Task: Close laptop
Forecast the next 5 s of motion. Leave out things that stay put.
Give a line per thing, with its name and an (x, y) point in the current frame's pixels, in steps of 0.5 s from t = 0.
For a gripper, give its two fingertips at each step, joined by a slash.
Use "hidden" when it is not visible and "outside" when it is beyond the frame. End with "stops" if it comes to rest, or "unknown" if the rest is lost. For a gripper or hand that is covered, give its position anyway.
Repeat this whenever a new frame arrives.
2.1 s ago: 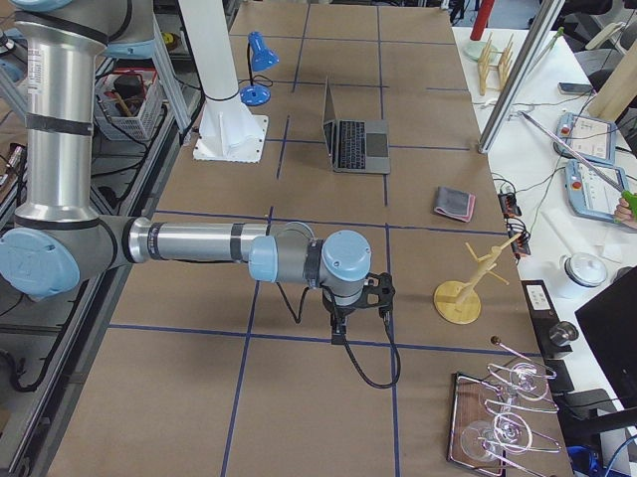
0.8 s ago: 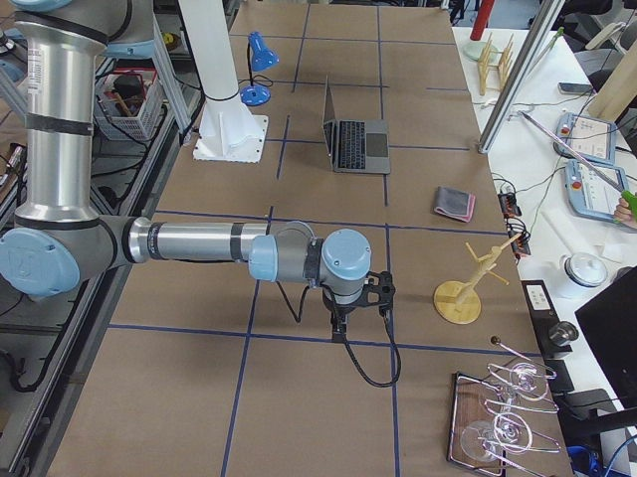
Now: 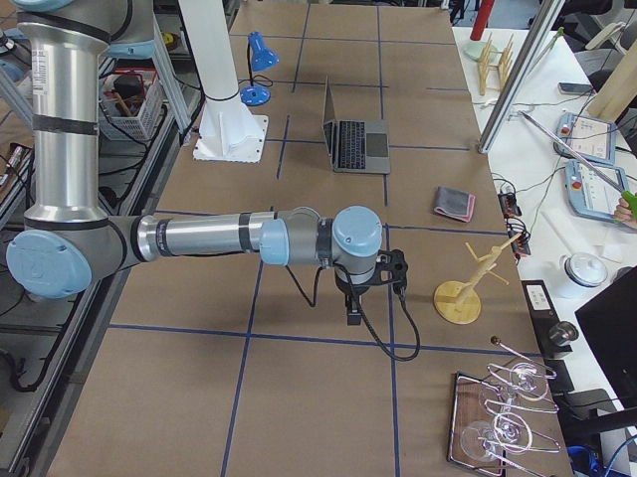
left gripper: (353, 325)/(353, 322) (347, 271)/(347, 268) (340, 216)/(340, 213) (332, 168)/(332, 165) (318, 145)/(318, 143) (299, 141)/(299, 139) (290, 138)/(290, 136) (299, 137)/(299, 135) (314, 137)/(314, 135) (330, 137)/(330, 135) (346, 138)/(346, 136)
right gripper: outside outside outside (344, 28)/(344, 26) (324, 50)/(324, 48) (308, 69)/(308, 67) (300, 85)/(300, 83) (307, 93)/(307, 91) (323, 92)/(323, 91) (339, 92)/(339, 90) (352, 94)/(352, 92)

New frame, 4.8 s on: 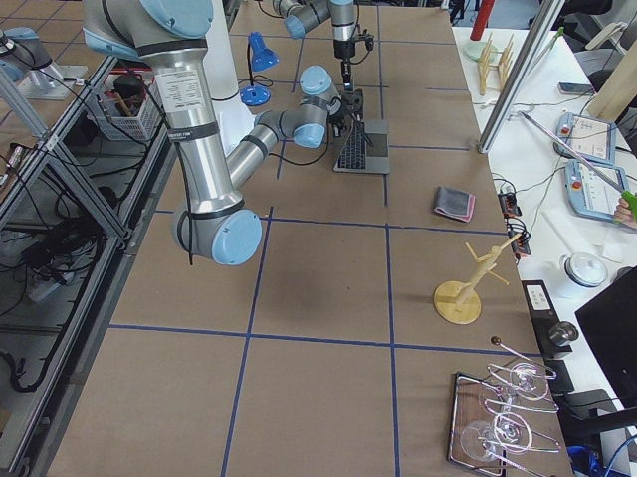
left gripper: (337, 137)/(337, 135) (355, 139)/(355, 138) (369, 143)/(369, 141) (376, 147)/(376, 145) (381, 148)/(381, 146) (384, 150)/(384, 148) (385, 156)/(385, 154) (381, 176)/(381, 174) (366, 232)/(366, 229) (352, 288)/(352, 285) (340, 319)/(340, 316)
right gripper: (347, 91)/(347, 89) (356, 96)/(356, 94) (365, 103)/(365, 101) (372, 113)/(372, 111) (376, 121)/(376, 119) (379, 113)/(379, 111) (382, 93)/(382, 91) (384, 79)/(384, 77) outside outside outside

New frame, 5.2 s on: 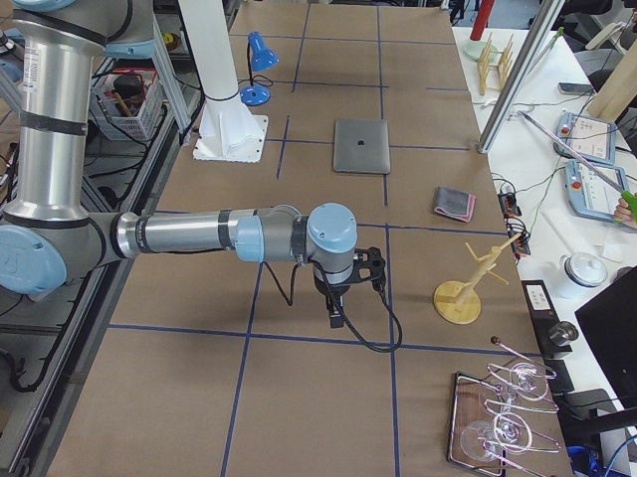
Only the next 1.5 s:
left gripper: (336, 328)/(336, 325) (332, 336)/(332, 333) (328, 344)/(328, 341) (324, 352)/(324, 349)

